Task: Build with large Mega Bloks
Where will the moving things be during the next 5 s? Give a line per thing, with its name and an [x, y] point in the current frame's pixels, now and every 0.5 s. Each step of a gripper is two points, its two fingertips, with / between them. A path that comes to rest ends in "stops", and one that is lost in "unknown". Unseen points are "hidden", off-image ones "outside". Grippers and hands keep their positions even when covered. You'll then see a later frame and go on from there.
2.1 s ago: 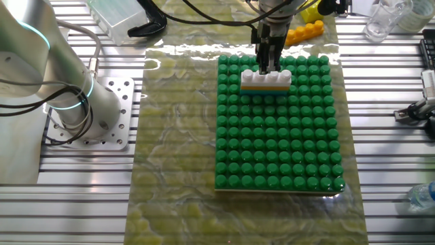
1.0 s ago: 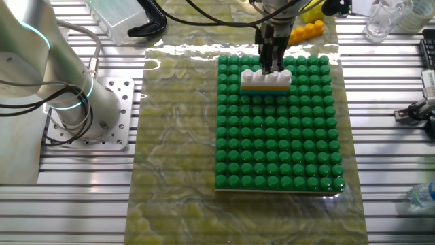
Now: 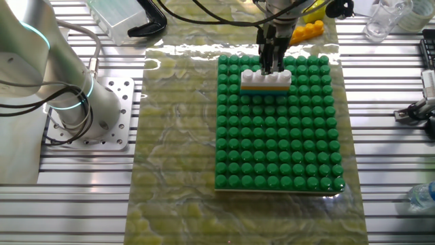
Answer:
gripper: [264, 73]/[264, 73] [264, 72]/[264, 72] [264, 73]/[264, 73] [268, 68]/[268, 68] [272, 50]/[272, 50] [274, 30]/[274, 30] [274, 30]/[274, 30] [276, 28]/[276, 28] [289, 18]/[289, 18] [289, 19]/[291, 24] [289, 17]/[292, 27]

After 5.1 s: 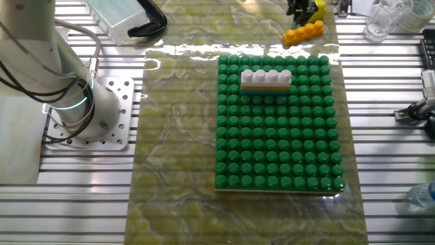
gripper: [289, 17]/[292, 28] [292, 18]/[297, 28] [297, 26]/[299, 32] [301, 27]/[305, 37] [303, 28]/[307, 38] [304, 27]/[308, 37] [303, 28]/[307, 38] [303, 30]/[307, 40] [304, 32]/[306, 39] [305, 27]/[307, 34] [304, 22]/[305, 29]

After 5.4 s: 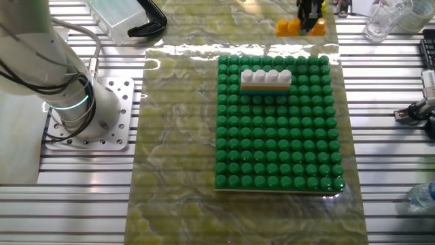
orange four-stud block: [301, 27] [302, 29] [299, 29] [290, 48] [275, 57] [264, 65] [269, 69] stops
gripper: [300, 26]/[301, 34] [301, 27]/[302, 35] [299, 27]/[299, 35] [295, 42]/[294, 51] [281, 57]/[281, 66] [265, 63]/[265, 72] [270, 65]/[271, 74] stops

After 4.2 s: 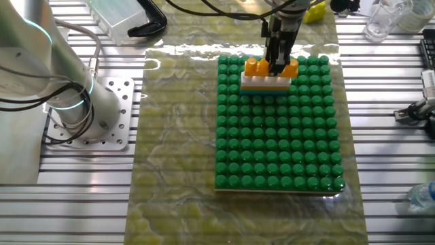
orange four-stud block: [271, 69] [272, 68] [272, 67] [273, 66] [273, 63] [273, 61] [279, 48] [269, 52] [272, 57] [275, 62] [275, 65]
gripper: [271, 64]/[272, 73] [272, 64]/[272, 73] [272, 64]/[272, 73] [272, 62]/[273, 72] [273, 59]/[273, 68] [273, 57]/[273, 66] [279, 45]/[280, 53] [270, 50]/[270, 58] [266, 55]/[266, 64] [274, 58]/[275, 67] [272, 61]/[273, 71]

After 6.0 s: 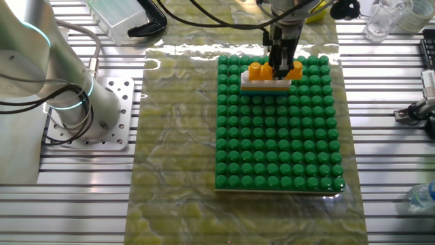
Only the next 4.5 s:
orange four-stud block: [275, 71] [274, 71] [272, 72] [272, 72] [270, 73] [270, 73] stops

